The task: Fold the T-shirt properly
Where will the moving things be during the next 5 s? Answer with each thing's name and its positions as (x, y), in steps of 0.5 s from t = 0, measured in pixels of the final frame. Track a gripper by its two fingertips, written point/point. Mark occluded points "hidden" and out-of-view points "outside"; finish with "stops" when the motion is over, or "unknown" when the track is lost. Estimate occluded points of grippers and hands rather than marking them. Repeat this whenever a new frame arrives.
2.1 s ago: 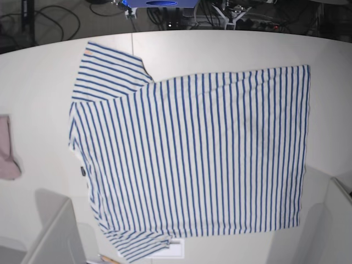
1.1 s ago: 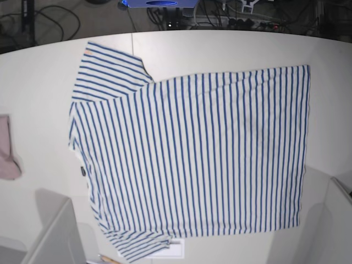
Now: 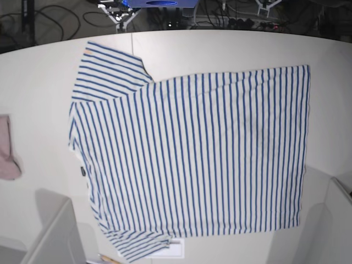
robot's left gripper: outside (260, 0)/(260, 0) (267, 3)/(267, 3) outside (299, 12)/(298, 12) (314, 40)/(314, 40) (312, 53)/(295, 51) (346, 54)/(327, 57) (349, 58)/(329, 60) (345, 54)/(327, 58) (327, 54)/(311, 59)
robot's right gripper: (125, 7)/(125, 7) outside outside outside (68, 7)/(68, 7) (72, 45)/(72, 45) (86, 71)/(75, 63) (80, 82)/(70, 73) (80, 84)/(71, 75) (95, 86)/(86, 79) (92, 78)/(92, 77)

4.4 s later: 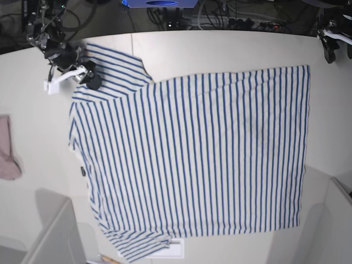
blue and white striped T-shirt: (189, 152) (189, 152) (189, 152) (189, 152) (189, 152) (190, 144) (191, 135) (192, 133) (194, 139) (196, 148) (195, 158)
robot's left gripper: (347, 56)/(328, 60) (331, 52)/(315, 58) (316, 63)/(302, 69) (302, 74)/(288, 80) (298, 73)/(295, 75) (301, 66)/(300, 66) (306, 54)/(305, 55) (315, 70)/(314, 70) (318, 80)/(317, 80) (309, 88)/(308, 88) (312, 108)/(311, 108)
robot's right gripper: (96, 86)/(86, 78) (92, 78)/(92, 77) (92, 78)/(92, 77) (93, 78)/(92, 77) (93, 77)/(92, 77) (91, 69)/(90, 68) (91, 55)/(90, 55) (89, 72)/(89, 72) (92, 91)/(91, 90) (90, 117)/(89, 117) (85, 135)/(85, 135)

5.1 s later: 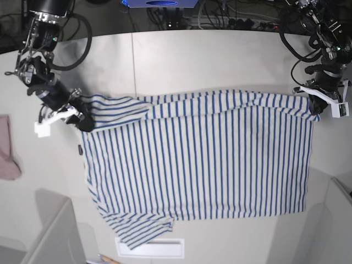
robot's left gripper: (313, 111)/(312, 111) (314, 113)/(313, 113) (316, 117)/(314, 118) (314, 120)/(313, 120) (312, 127)/(311, 127) (310, 128)/(309, 128) (317, 128)/(298, 135) (334, 103)/(315, 115) (324, 77)/(307, 89) (323, 83)/(308, 96) (317, 93)/(305, 108)
robot's right gripper: (87, 132)/(87, 132) (91, 145)/(91, 145) (92, 154)/(92, 154) (93, 158)/(93, 158) (104, 163)/(104, 162) (98, 158)/(97, 158) (89, 156)/(82, 148) (70, 127)/(64, 119) (80, 111)/(76, 101) (78, 125)/(75, 115) (78, 124)/(75, 115)

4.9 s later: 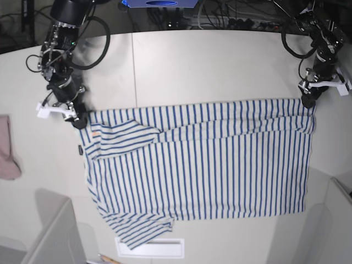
blue and white striped T-shirt: (194, 164) (194, 164) (194, 164) (194, 164) (194, 163) (193, 161) (193, 160) (193, 139) (193, 122) (193, 110) (193, 105)
robot's left gripper: (318, 90)/(305, 104) (312, 96)/(305, 106) (310, 101)/(303, 110) (306, 101)/(305, 102) (306, 100)/(306, 101) (314, 125)/(313, 125) (322, 126)/(322, 126) (317, 83)/(316, 83) (315, 62)/(315, 63) (315, 50)/(314, 51) (315, 47)/(314, 48)
robot's right gripper: (78, 124)/(75, 115) (78, 124)/(75, 115) (78, 124)/(75, 114) (78, 124)/(75, 115) (77, 115)/(76, 114) (60, 140)/(60, 139) (59, 140)/(59, 138) (66, 90)/(65, 88) (68, 65)/(68, 64) (65, 56)/(65, 55) (65, 52)/(64, 50)

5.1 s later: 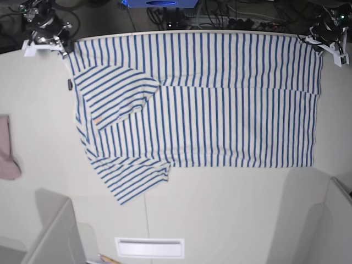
robot's left gripper: (315, 47)/(314, 48) (316, 47)/(314, 48) outside/(337, 66) (349, 91)/(334, 95) (343, 96)/(343, 96) (342, 89)/(342, 89) (345, 90)/(344, 90) (351, 122)/(324, 129) (316, 158)/(292, 166) (324, 154)/(301, 165) (315, 158)/(291, 168)
robot's right gripper: (64, 53)/(64, 52) (64, 54)/(63, 51) (45, 67)/(41, 56) (53, 125)/(47, 115) (72, 167)/(63, 158) (99, 174)/(88, 169) (105, 174)/(97, 171) (101, 171)/(101, 171) stops

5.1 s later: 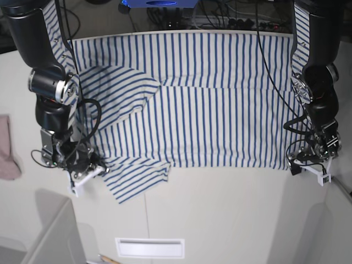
blue and white striped T-shirt: (193, 104) (194, 104) (194, 104) (194, 104) (194, 104) (193, 102) (191, 99) (192, 96) (196, 94) (195, 88) (194, 82)
robot's left gripper: (316, 158)/(292, 167) (307, 159)/(306, 160) (309, 158)/(307, 159) (311, 160)/(310, 161) (313, 158)/(311, 158) (313, 154)/(312, 155) (310, 148)/(309, 148) (316, 139)/(314, 139) (323, 144)/(322, 144) (325, 132)/(324, 132) (325, 122)/(324, 122)
robot's right gripper: (101, 172)/(101, 171) (101, 172)/(101, 172) (99, 173)/(99, 173) (94, 179)/(93, 179) (90, 179)/(89, 179) (90, 170)/(90, 170) (85, 164)/(85, 164) (86, 161)/(86, 161) (85, 162)/(84, 162) (77, 146)/(77, 146) (73, 127)/(72, 127)

